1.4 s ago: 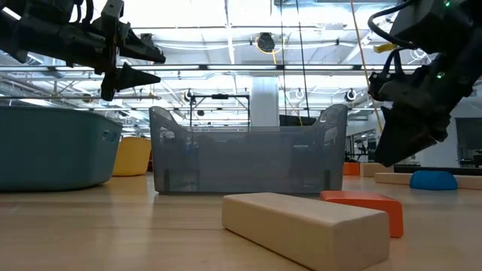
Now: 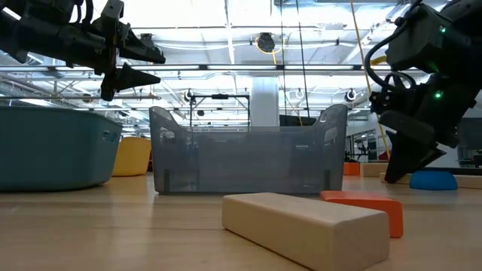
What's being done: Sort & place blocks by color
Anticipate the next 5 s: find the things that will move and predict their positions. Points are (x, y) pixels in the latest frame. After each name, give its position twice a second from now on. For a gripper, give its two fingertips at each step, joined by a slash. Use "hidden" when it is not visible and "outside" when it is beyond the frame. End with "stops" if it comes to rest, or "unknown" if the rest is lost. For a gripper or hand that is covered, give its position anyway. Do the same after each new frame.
long wooden plank: (436, 181) (384, 138) (331, 96) (285, 84) (260, 99) (263, 125) (253, 161) (245, 178) stops
robot's right gripper: (398, 182)/(404, 182) (361, 139)/(368, 142) (299, 49)/(302, 57) (252, 57)/(256, 65) (227, 84)/(232, 93) (228, 98)/(232, 108) (229, 98)/(236, 114) (271, 78)/(275, 93) (355, 107)/(360, 118) (427, 135)/(416, 143) (456, 157)/(428, 158)

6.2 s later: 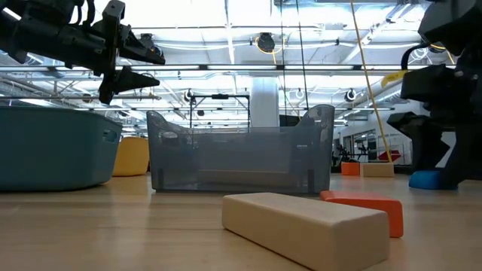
blue rounded block: (433, 180) (382, 144) (328, 97) (295, 73) (273, 70) (266, 75) (267, 78) (264, 97) (258, 120) hidden hidden
robot's left gripper: (161, 81)/(165, 62) (163, 72)/(167, 52) (164, 45)/(167, 30) (163, 50)/(168, 39) (163, 51)/(168, 37) (157, 27)/(163, 18) outside outside (140, 10)/(149, 2) (154, 34)/(161, 21) (159, 32)/(163, 15)
robot's right gripper: (439, 173)/(417, 170) (383, 135)/(374, 136) (318, 83)/(317, 82) (291, 59)/(293, 61) (270, 75)/(274, 76) (265, 73)/(270, 75) (266, 81)/(271, 83) (263, 98)/(268, 103) (256, 122)/(260, 127) (255, 130)/(260, 134) (252, 122)/(260, 130)

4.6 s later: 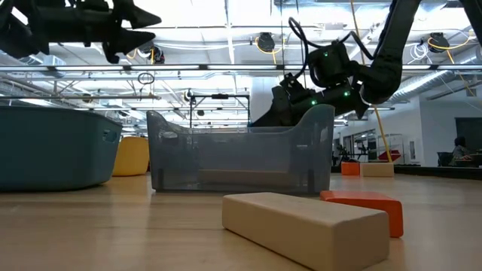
robot's left gripper: (156, 34)/(161, 20) (159, 31)/(163, 14) (160, 29)/(163, 11) (162, 35)/(165, 18) (164, 58)/(166, 38) (158, 43)/(155, 19) (158, 37)/(154, 14) stops
robot's right gripper: (254, 129)/(260, 134) (254, 113)/(261, 120) (306, 110)/(315, 113) (336, 109)/(344, 125) (368, 83)/(378, 109) outside outside outside outside outside outside

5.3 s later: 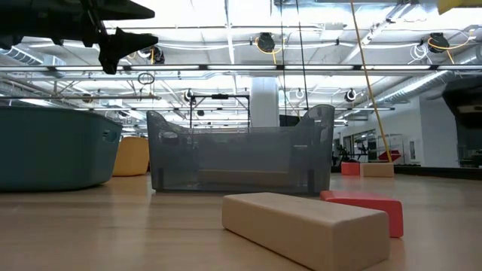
robot's left gripper: (158, 38)/(154, 14) (158, 38)/(154, 14) (158, 41)/(154, 17) (158, 43)/(154, 19) (157, 45)/(154, 23) (157, 45)/(154, 22) (157, 48)/(154, 24) (156, 55)/(153, 33) (156, 55)/(154, 33) (153, 53)/(149, 26) (150, 50)/(145, 22)
robot's right gripper: outside outside/(453, 133) outside/(447, 128) outside/(428, 161) outside/(460, 200) outside/(457, 167) (413, 43)/(427, 89) (386, 85)/(402, 122) (312, 3)/(320, 49) (303, 11)/(318, 48) (369, 110)/(389, 129)

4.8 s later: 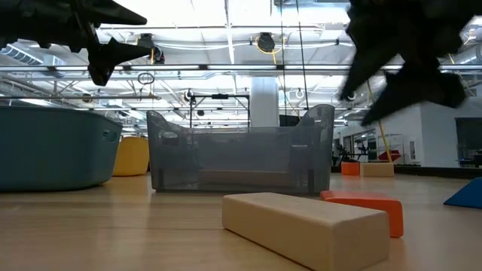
blue triangular block: (474, 195) (476, 195) (478, 196) (480, 197) (480, 197) (480, 198) (480, 197) (457, 195) (413, 191) stops
robot's left gripper: (151, 49)/(146, 22) (149, 50)/(142, 22) (149, 50)/(143, 22) (149, 50)/(143, 22) (148, 52)/(142, 24) (148, 52)/(142, 25) (148, 52)/(142, 25) (148, 52)/(142, 25) (148, 52)/(142, 25) (148, 55)/(142, 28) (143, 73)/(138, 47)
robot's right gripper: (340, 83)/(361, 106) (399, 119)/(418, 137) (408, 129)/(426, 147) (442, 136)/(468, 163) (455, 141)/(480, 166) (474, 123)/outside outside outside (477, 164)/(480, 173) (422, 122)/(405, 134) (360, 110)/(363, 126)

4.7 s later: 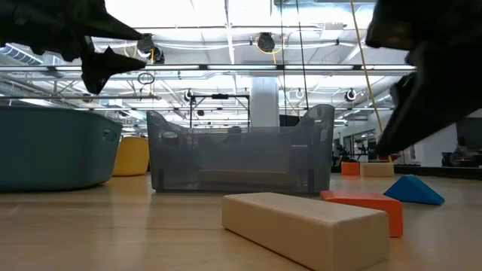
blue triangular block: (413, 191) (413, 192) (414, 193) (412, 181) (398, 110) (335, 105) (293, 96) (276, 102) (268, 123) hidden hidden
robot's left gripper: (146, 62)/(141, 36) (142, 74)/(138, 49) (142, 74)/(138, 49) (142, 73)/(138, 48) (148, 51)/(142, 22) (152, 11)/outside (155, 8)/outside (155, 10)/outside (155, 11)/outside stops
robot's right gripper: (380, 117)/(376, 130) (362, 112)/(366, 126) (386, 173)/(389, 175) (391, 188)/(392, 186) (369, 88)/(370, 93) (318, 88)/(324, 85) (280, 93)/(285, 94) (271, 106)/(277, 108) (264, 124)/(270, 126) (263, 130)/(269, 132) (261, 129)/(272, 134)

